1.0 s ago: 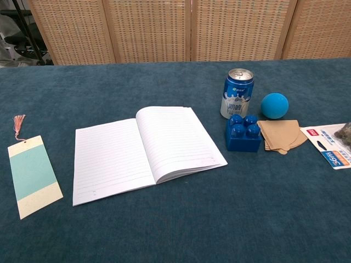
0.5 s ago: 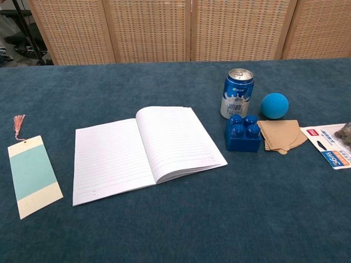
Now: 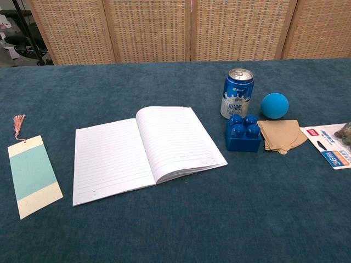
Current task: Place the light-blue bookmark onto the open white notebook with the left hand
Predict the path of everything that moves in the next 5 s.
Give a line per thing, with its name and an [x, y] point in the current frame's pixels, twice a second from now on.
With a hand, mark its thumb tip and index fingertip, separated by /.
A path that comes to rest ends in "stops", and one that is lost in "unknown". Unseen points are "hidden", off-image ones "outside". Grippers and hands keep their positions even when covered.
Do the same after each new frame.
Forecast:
left robot hand: outside outside outside [0, 145]/[1, 121] [0, 157]/[20, 133] [0, 165]/[33, 141] [0, 171]/[43, 148] [1, 175]/[48, 152] [1, 175]/[49, 153] [3, 177]/[48, 155] [8, 173]/[50, 152]

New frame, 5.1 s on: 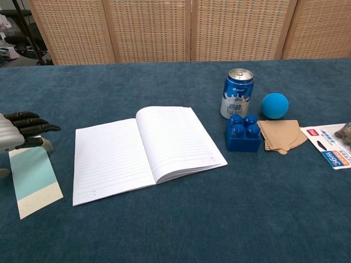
light-blue bookmark with pink tassel: [33, 174] [32, 173] [33, 167] [45, 149] [78, 142] [113, 147] [127, 152] [128, 154] stops
left robot hand: [9, 172]/[50, 152] [9, 170]/[49, 151] [11, 163]/[49, 145] [24, 146]/[62, 127] [59, 137]/[93, 121] [94, 141]/[125, 127] [108, 146]/[138, 132] [110, 148]/[140, 134] [110, 146]/[145, 126] [106, 135]/[145, 106] [89, 119]/[126, 84]

